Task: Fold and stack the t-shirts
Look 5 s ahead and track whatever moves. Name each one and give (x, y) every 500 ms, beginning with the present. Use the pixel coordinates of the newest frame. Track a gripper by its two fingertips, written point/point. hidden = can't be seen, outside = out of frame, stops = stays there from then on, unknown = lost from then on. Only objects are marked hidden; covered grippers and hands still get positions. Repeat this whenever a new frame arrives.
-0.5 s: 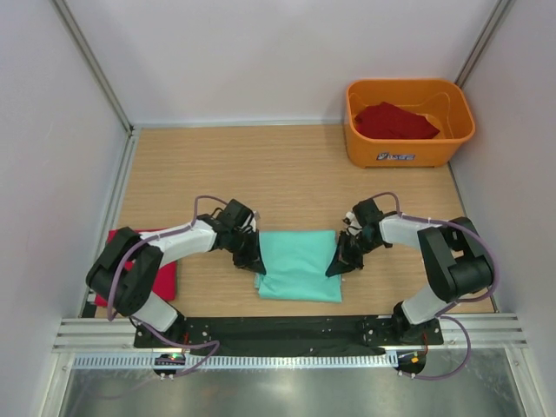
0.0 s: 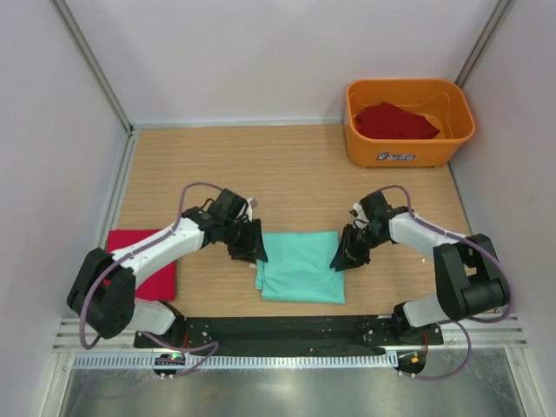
folded teal t-shirt: (301, 267) (301, 267) (301, 267) (301, 267) (301, 267) (301, 267) (301, 266) (301, 263) (304, 258) (307, 253) (308, 250)
robot's left gripper: (256, 261)/(267, 259) (246, 256)/(268, 252) (253, 268)/(274, 264) (239, 255)/(261, 248) (214, 248)/(231, 232) (208, 268)/(222, 247) (211, 272)/(225, 247) (225, 276)/(237, 249) (250, 269)/(261, 244) (262, 254)/(272, 228) (269, 257)/(280, 231)
robot's right gripper: (331, 266)/(335, 268) (329, 249)/(341, 255) (331, 256)/(343, 262) (311, 256)/(332, 256) (275, 308)/(284, 288) (277, 310)/(281, 293) (280, 298)/(281, 289) (281, 280)/(282, 279) (289, 268)/(290, 268) (292, 262)/(292, 261) (295, 256)/(295, 256)

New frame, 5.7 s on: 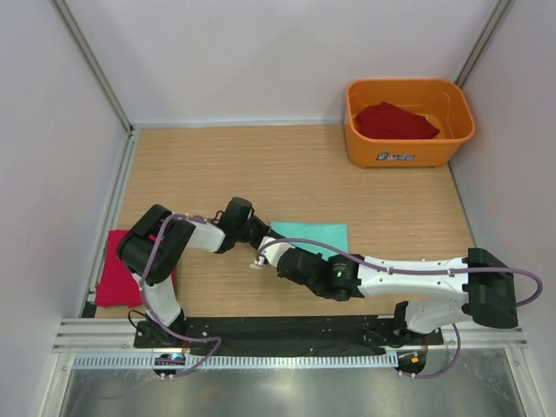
folded teal t-shirt: (308, 249) (281, 234) (237, 224) (189, 218) (165, 222) (156, 227) (148, 232) (149, 241) (147, 248) (142, 265) (142, 265)
robot's left gripper: (287, 240)/(287, 240) (269, 213)/(269, 213) (218, 207)/(218, 207) (167, 203)/(167, 203) (136, 207)/(136, 206) (117, 206)/(117, 205) (113, 226)/(113, 225) (114, 243)/(114, 242) (111, 256)/(112, 251) (114, 294)/(111, 259) (179, 237)/(199, 211)
robot's right gripper: (296, 258)/(298, 255) (313, 261)/(335, 245) (320, 258)/(346, 245) (332, 264)/(358, 251) (334, 267)/(359, 254) (335, 269)/(360, 255) (333, 268)/(359, 254) (334, 268)/(359, 253) (334, 268)/(359, 253) (332, 269)/(358, 253) (315, 271)/(342, 256)

